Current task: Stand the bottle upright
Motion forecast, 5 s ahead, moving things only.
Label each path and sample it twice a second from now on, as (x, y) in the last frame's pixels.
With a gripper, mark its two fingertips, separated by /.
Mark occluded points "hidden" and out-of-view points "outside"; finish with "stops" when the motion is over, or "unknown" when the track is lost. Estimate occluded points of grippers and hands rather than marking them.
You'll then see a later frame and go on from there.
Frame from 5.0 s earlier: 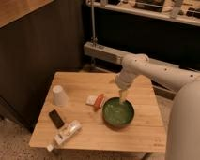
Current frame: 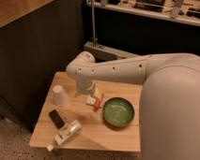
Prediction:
robot's right gripper: (98, 100)/(77, 97) (97, 101)/(75, 99) (95, 102)/(73, 101) (93, 103)/(71, 103) (90, 110)/(67, 109) (81, 127)/(56, 124) (79, 133)/(55, 123) (79, 134)/(59, 119) (78, 131)/(57, 119) (76, 127)/(52, 122) (75, 129)/(52, 121)

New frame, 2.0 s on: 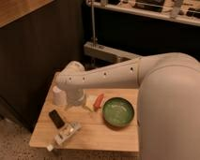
robot's right gripper: (90, 110)/(67, 109) (81, 127)/(56, 124) (79, 133)/(55, 123) (79, 134)/(59, 119) (78, 131)/(57, 119) (76, 127)/(52, 122) (75, 129)/(52, 121) (73, 130)/(50, 123) (72, 131)/(49, 124) (71, 132)/(47, 125) (70, 133)/(47, 126)

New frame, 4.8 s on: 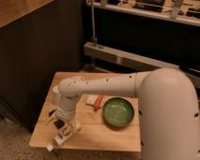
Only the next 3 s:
robot's right gripper: (71, 133)/(47, 125) (70, 133)/(46, 126) (71, 135)/(48, 127) (73, 141)/(52, 132) (73, 143)/(53, 134) stops

